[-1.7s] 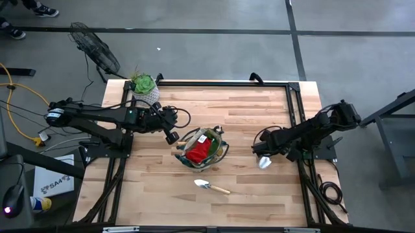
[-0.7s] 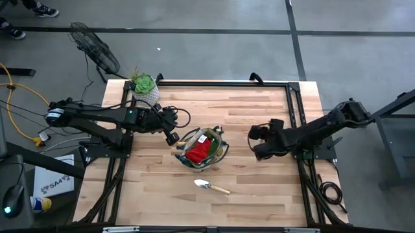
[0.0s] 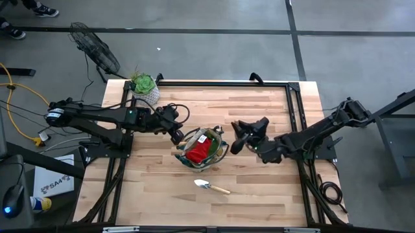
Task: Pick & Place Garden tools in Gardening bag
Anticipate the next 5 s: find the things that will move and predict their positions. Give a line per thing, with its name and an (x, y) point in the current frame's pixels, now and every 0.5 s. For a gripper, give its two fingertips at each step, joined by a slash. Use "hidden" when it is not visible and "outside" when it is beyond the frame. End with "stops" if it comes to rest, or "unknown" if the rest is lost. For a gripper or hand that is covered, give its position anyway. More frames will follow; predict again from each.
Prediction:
wide trowel with wooden handle: (242, 135) (227, 138) (218, 139) (215, 139) (213, 139) (213, 139) (214, 142) (216, 148) stops
robot's left gripper: (182, 125)/(182, 125) (183, 125)/(183, 125) (183, 125)/(183, 125) (183, 124)/(183, 124) (183, 125)/(183, 125) (183, 125)/(183, 125) (183, 125)/(183, 125) (183, 126)/(183, 126) (182, 125)/(182, 125) (184, 124)/(184, 124) (187, 142)/(187, 142)
robot's right gripper: (233, 123)/(235, 121) (219, 130)/(221, 128) (211, 133)/(213, 131) (210, 133)/(212, 131) (210, 132)/(212, 130) (211, 134)/(212, 132) (214, 138)/(215, 135) (215, 142)/(217, 140) stops

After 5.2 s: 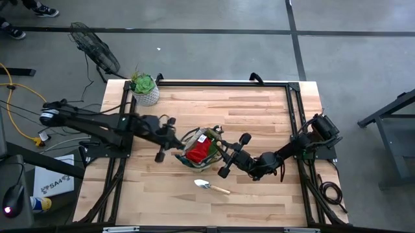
robot's left gripper: (185, 146)/(185, 146) (176, 145)/(176, 145) stops
robot's right gripper: (215, 144)/(217, 142) (214, 142)/(215, 139) (211, 144)/(213, 141) (211, 142)/(213, 139) (211, 141)/(212, 138) (211, 140)/(215, 135) (215, 137)/(221, 132) (227, 135)/(231, 132) (240, 140)/(240, 140) (229, 145)/(229, 145) (230, 150)/(231, 150)

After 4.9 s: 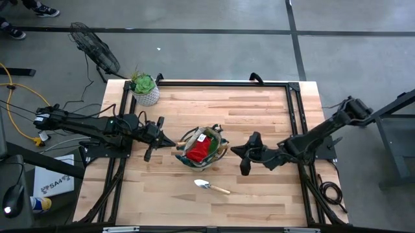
robot's right gripper: (231, 149)/(231, 149) (230, 145)/(230, 145) (226, 146)/(226, 146) (228, 146)/(228, 146) (237, 166)/(237, 164) (243, 193)/(242, 185) (233, 200)/(234, 192) (238, 201)/(239, 192) (233, 204)/(233, 196) (228, 198)/(229, 190) (224, 197)/(225, 188)

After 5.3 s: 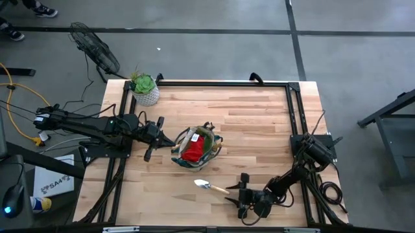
narrow trowel with wooden handle: (211, 186) (211, 187) (210, 188) (209, 191) (219, 186) (228, 182) (232, 176) (228, 168) (223, 159) (220, 154) (218, 150)
robot's right gripper: (225, 198)/(226, 189) (225, 197)/(226, 191) (225, 196)/(226, 192) (225, 196)/(225, 193) (223, 198)/(223, 195) (236, 187)/(237, 184) (246, 178)/(246, 176) (240, 170)/(241, 167) (233, 167)/(234, 164) (230, 159)/(231, 157) (227, 156)/(228, 154)

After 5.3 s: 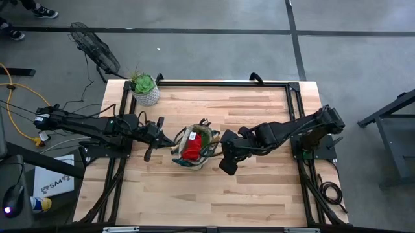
narrow trowel with wooden handle: (217, 148) (217, 148) (210, 148) (205, 149) (203, 149) (209, 149) (213, 151) (209, 150) (211, 152) (207, 152) (207, 154)
robot's right gripper: (226, 154)/(227, 152) (224, 155)/(225, 152) (218, 155)/(219, 152) (212, 154)/(213, 151) (207, 152)/(209, 148) (212, 146)/(213, 145) (219, 155)/(219, 155) (216, 151)/(216, 151) (218, 154)/(218, 154) (209, 152)/(209, 152) (214, 165)/(214, 165)

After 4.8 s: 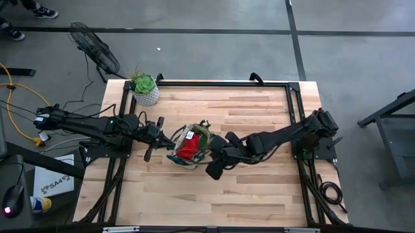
robot's right gripper: (210, 155)/(210, 155) (213, 161)/(213, 161) (210, 158)/(210, 157) (206, 157)/(206, 157) (204, 160)/(204, 160) (209, 166)/(209, 166) (215, 161)/(215, 161) (215, 153)/(215, 152) (212, 151)/(212, 151) (208, 150)/(208, 150) (203, 154)/(203, 154)

